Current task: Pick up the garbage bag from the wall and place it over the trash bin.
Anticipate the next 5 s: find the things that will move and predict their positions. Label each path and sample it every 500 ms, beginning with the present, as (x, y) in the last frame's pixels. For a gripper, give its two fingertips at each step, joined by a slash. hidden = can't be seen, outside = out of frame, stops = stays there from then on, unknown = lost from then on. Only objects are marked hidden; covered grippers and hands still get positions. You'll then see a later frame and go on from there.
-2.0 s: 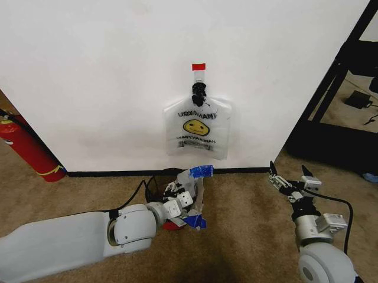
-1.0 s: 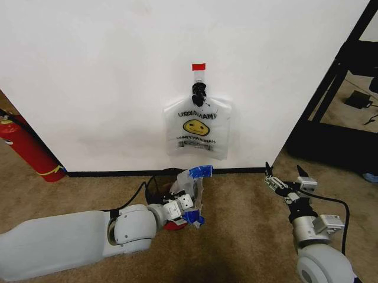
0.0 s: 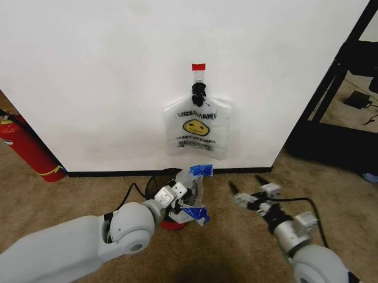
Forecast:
clear plastic bag with blue handles: (190, 195) (190, 194) (190, 193) (190, 193) (190, 194) (188, 195) (187, 196) (185, 196) (191, 195) (201, 194) (209, 200)
red trash bin with black rim: (171, 199) (171, 199) (171, 199) (171, 199) (171, 199) (169, 199) (167, 200) (168, 200) (185, 201) (199, 199) (204, 200)
robot's left gripper: (182, 193)/(182, 193) (187, 192)/(187, 193) (193, 193)/(193, 193) (189, 194)/(190, 195) (189, 195)/(189, 195) (188, 195)/(188, 195) (187, 194)/(187, 194) (183, 194)/(183, 194) (163, 182)/(163, 182) (167, 187)/(167, 187) (159, 168)/(172, 177)
robot's right gripper: (256, 175)/(233, 181) (228, 189)/(210, 200) (220, 184)/(202, 193) (210, 184)/(193, 195) (205, 184)/(188, 195) (202, 187)/(186, 194) (195, 190)/(187, 192) (191, 189)/(190, 189) (207, 185)/(207, 185) (225, 184)/(224, 184) (229, 187)/(229, 187)

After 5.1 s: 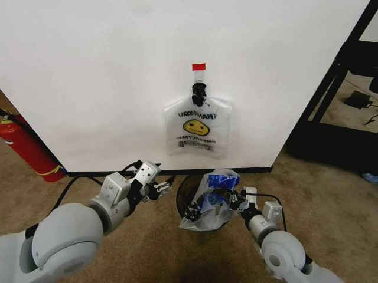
clear plastic bag with blue handles: (210, 201) (208, 202) (208, 201) (209, 201) (208, 201) (209, 200) (206, 195) (204, 189) (206, 185) stops
red trash bin with black rim: (204, 201) (203, 202) (203, 201) (203, 201) (203, 201) (203, 204) (199, 204) (200, 200) (204, 195) (207, 192) (209, 189)
robot's left gripper: (161, 165)/(176, 177) (188, 179)/(209, 202) (198, 174)/(217, 191) (203, 178)/(217, 191) (208, 182)/(211, 185) (210, 172)/(210, 172) (198, 163)/(198, 163) (180, 160)/(180, 160) (168, 175)/(168, 175) (167, 184)/(167, 184) (168, 166)/(177, 171)
robot's right gripper: (229, 188)/(229, 188) (224, 190)/(224, 190) (228, 189)/(228, 189) (227, 189)/(226, 189) (226, 190)/(226, 190) (226, 191)/(226, 191) (222, 189)/(221, 189) (223, 185)/(223, 185) (234, 175)/(234, 175) (235, 170)/(235, 170) (236, 172)/(236, 172)

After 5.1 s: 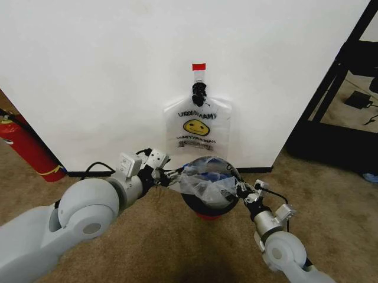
clear plastic bag with blue handles: (207, 183) (207, 183) (207, 183) (208, 183) (211, 181) (213, 180) (215, 183) (215, 185) (214, 187) stops
robot's left gripper: (169, 163)/(180, 169) (204, 160)/(225, 175) (203, 165)/(217, 174) (204, 175)/(215, 182) (208, 181)/(209, 181) (210, 192)/(210, 193) (203, 214)/(203, 214) (211, 223)/(211, 223) (207, 221)/(207, 221) (188, 218)/(196, 225) (182, 183)/(199, 192)
robot's right gripper: (236, 172)/(235, 172) (233, 173)/(233, 173) (234, 172)/(234, 172) (234, 172)/(234, 172) (234, 171)/(234, 171) (240, 170)/(240, 170) (243, 170)/(243, 170) (241, 172)/(241, 171) (240, 172)/(240, 172) (241, 172)/(241, 172) (237, 171)/(237, 171)

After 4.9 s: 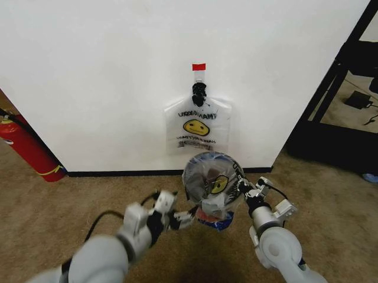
clear plastic bag with blue handles: (213, 189) (213, 190) (212, 190) (209, 189) (207, 188) (208, 188) (210, 191) (210, 192) (204, 194) (197, 198) (196, 202)
red trash bin with black rim: (211, 187) (211, 188) (211, 188) (208, 187) (206, 187) (207, 186) (209, 189) (209, 190) (203, 193) (196, 196) (196, 200)
robot's left gripper: (178, 190)/(197, 201) (208, 173)/(215, 176) (215, 182)/(215, 183) (219, 186)/(219, 186) (218, 188)/(218, 188) (225, 191)/(225, 191) (226, 186)/(226, 187) (218, 176)/(218, 176) (184, 163)/(184, 163) (138, 165)/(142, 165) (102, 173)/(121, 169)
robot's right gripper: (239, 171)/(239, 171) (237, 171)/(236, 171) (237, 170)/(236, 170) (235, 170)/(234, 170) (232, 169)/(232, 169) (233, 171)/(232, 171) (235, 174)/(235, 173) (235, 174)/(234, 174) (234, 177)/(233, 177) (220, 184)/(219, 183) (222, 189)/(218, 186)

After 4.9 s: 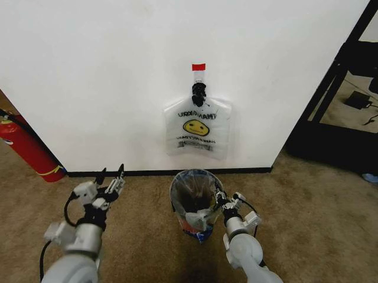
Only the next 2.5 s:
robot's left gripper: (107, 169)/(122, 165) (94, 179)/(119, 173) (102, 183)/(130, 181) (109, 191)/(138, 191) (123, 193)/(151, 194) (125, 191)/(153, 193)
robot's right gripper: (221, 187)/(218, 185) (228, 188)/(218, 182) (288, 179)/(259, 179) (315, 202)/(282, 198) (318, 200)/(284, 194) (318, 202)/(283, 196)

